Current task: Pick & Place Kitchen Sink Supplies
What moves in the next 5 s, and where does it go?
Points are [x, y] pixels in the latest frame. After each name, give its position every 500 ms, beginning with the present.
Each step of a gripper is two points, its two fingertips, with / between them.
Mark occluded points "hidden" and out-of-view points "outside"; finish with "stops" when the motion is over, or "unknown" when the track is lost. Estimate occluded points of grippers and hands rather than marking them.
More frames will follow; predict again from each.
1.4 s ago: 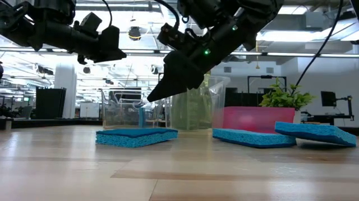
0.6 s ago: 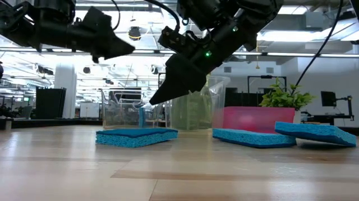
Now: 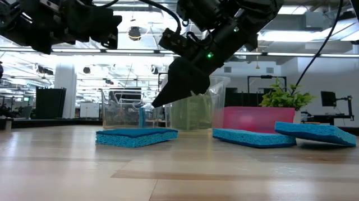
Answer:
blue sponge: [137, 137] [137, 137] [137, 137] [137, 137] [137, 137] [137, 137] [137, 137] [137, 137] [139, 136] [142, 135] [133, 104]
left gripper: [121, 18]/[116, 30] [131, 32]/[124, 39] [141, 46]/[132, 48] [150, 60]/[140, 58] [122, 83]/[127, 80] [106, 99]/[121, 96] [101, 112]/[120, 109] [95, 132]/[117, 127] [106, 139]/[124, 134] [114, 140]/[125, 134] [109, 97]/[114, 94]
right gripper: [154, 107]/[152, 104] [183, 87]/[180, 84] [211, 67]/[208, 63] [240, 47]/[237, 43] [240, 46]/[237, 42] [239, 45]/[236, 41] [237, 44]/[235, 40] stops

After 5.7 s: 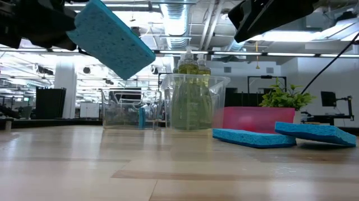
blue sponge: [111, 39] [126, 41] [129, 43] [125, 50] [121, 50] [117, 43] [112, 36] [135, 23] [135, 40] [130, 68] [131, 89]
left gripper: [76, 24]/[80, 24] [112, 31]/[114, 30] [125, 36]/[125, 35] [121, 44]/[122, 42] [117, 45]/[117, 45] [114, 39]/[112, 42] [111, 33]/[107, 39] [133, 19]/[131, 19] [131, 33]/[132, 32] [123, 53]/[124, 51] [119, 64]/[122, 61]
right gripper: [237, 42]/[235, 39] [237, 42]/[235, 39] [237, 42]/[235, 39] [221, 35]/[219, 32] [210, 31]/[208, 28] [210, 32]/[208, 29] [211, 32]/[209, 29] [211, 33]/[209, 30] [212, 35]/[210, 31] stops

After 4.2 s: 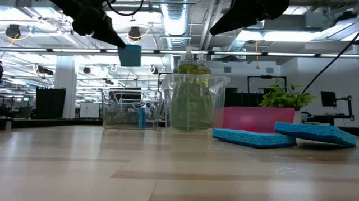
blue sponge: [130, 55] [130, 76] [131, 98] [132, 119] [134, 125] stops
left gripper: [125, 47]/[126, 46] [121, 58]/[123, 55] [118, 68]/[121, 65] [115, 79]/[119, 74] [115, 83]/[119, 79] [119, 86]/[122, 82] [141, 56]/[139, 53] [127, 71]/[127, 68] [129, 70]/[128, 64] [135, 63]/[132, 56] [135, 62]/[133, 54]
right gripper: [212, 35]/[210, 31] [212, 36]/[210, 32] [213, 36]/[211, 32] [213, 37]/[211, 33] [214, 38]/[212, 34] [215, 39]/[213, 36] [215, 39]/[213, 36] [220, 45]/[218, 42] [280, 73]/[267, 73] [314, 96]/[296, 100] [305, 116]/[288, 117]

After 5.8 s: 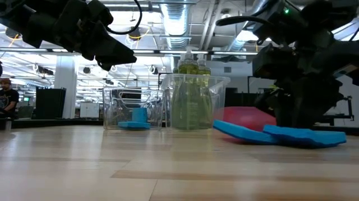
blue sponge: [305, 137] [303, 137] [309, 128] [309, 137] [309, 137] [309, 137] [309, 137] [309, 137] [310, 136] [311, 136] [307, 138]
right gripper: [299, 133]/[283, 132] [295, 133]/[282, 132] [292, 114]/[283, 113] [269, 77]/[265, 74] [284, 104]/[280, 102] [279, 111]/[273, 109] [290, 112]/[280, 114] [302, 116]/[290, 118] [310, 125]/[297, 126] [308, 125]/[298, 124] [291, 97]/[287, 94]

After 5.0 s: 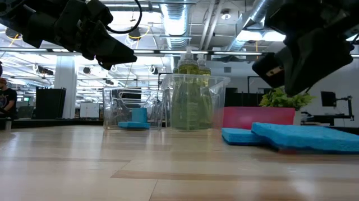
blue sponge: [307, 138] [307, 138] [307, 138] [311, 138] [303, 133] [263, 99] [224, 64] [193, 38] [195, 42] [189, 32] [187, 35]
blue sponge: [251, 137] [251, 137] [251, 137] [250, 134] [244, 133] [240, 134] [236, 136] [233, 137] stops
left gripper: [136, 60]/[134, 52] [136, 60]/[134, 52] [136, 60]/[134, 52] [136, 60]/[134, 52] [137, 64]/[134, 56] [138, 41]/[138, 39] [140, 18]/[142, 21] [141, 0]/[145, 6] [141, 0]/[145, 2] [145, 0]/[147, 4] [158, 2]/[159, 12]
right gripper: [291, 97]/[287, 94] [283, 108]/[277, 108] [307, 115]/[292, 119] [317, 136]/[301, 132] [306, 127]/[298, 129] [269, 94]/[265, 96] [232, 61]/[232, 62] [203, 37]/[206, 37] [205, 41]/[207, 41] [198, 32]/[201, 32] [196, 34]/[198, 35]

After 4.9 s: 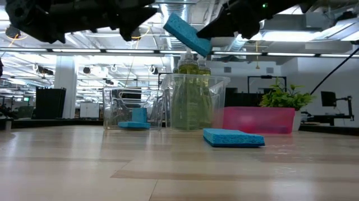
blue sponge: [187, 35] [183, 35] [181, 37] [179, 35] [179, 36] [179, 37] [180, 38] [174, 39] [162, 40] [132, 42] [122, 61]
left gripper: [155, 0]/[158, 10] [166, 9]/[164, 20] [171, 15]/[166, 26] [171, 13]/[166, 26] [171, 16]/[168, 23] [172, 21]/[170, 23] [172, 22]/[170, 23] [166, 24]/[165, 25] [154, 25]/[153, 26] [125, 29]/[123, 30] [118, 49]/[117, 49]
right gripper: [197, 35]/[199, 35] [193, 33]/[196, 34] [191, 34]/[194, 34] [190, 29]/[192, 30] [190, 30]/[192, 31] [191, 31]/[192, 31] [190, 30]/[194, 28] [190, 30]/[193, 27] stops

